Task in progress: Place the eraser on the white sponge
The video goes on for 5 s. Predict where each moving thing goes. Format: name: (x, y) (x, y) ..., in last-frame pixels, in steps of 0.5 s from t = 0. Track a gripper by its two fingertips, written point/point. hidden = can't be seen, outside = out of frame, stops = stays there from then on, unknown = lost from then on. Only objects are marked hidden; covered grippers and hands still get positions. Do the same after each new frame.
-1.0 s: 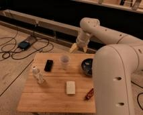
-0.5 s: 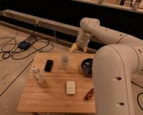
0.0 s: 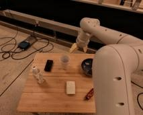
robot's right gripper: (71, 55)/(83, 53) (71, 55)/(83, 53) (71, 55)/(83, 53) (71, 54)/(83, 52) (63, 53)/(76, 51) (53, 54)/(66, 51) (46, 58)/(59, 54) (44, 63)/(57, 58) (43, 65)/(55, 61) (43, 66)/(55, 63) (42, 67)/(55, 64)

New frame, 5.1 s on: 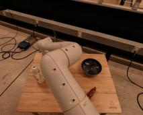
black eraser: hidden hidden hidden hidden (49, 60) (56, 66) (64, 73) (70, 79) (71, 83) (71, 85) (70, 86)
robot's right gripper: (42, 68)/(55, 64) (45, 68)/(52, 66) (48, 66)/(49, 65) (47, 62)/(48, 61) (48, 61)/(49, 61) (56, 66)/(57, 66) (64, 73)/(64, 72) (70, 80)/(70, 79) (71, 84)/(71, 83) (69, 87)/(71, 85) (66, 90)/(74, 83)

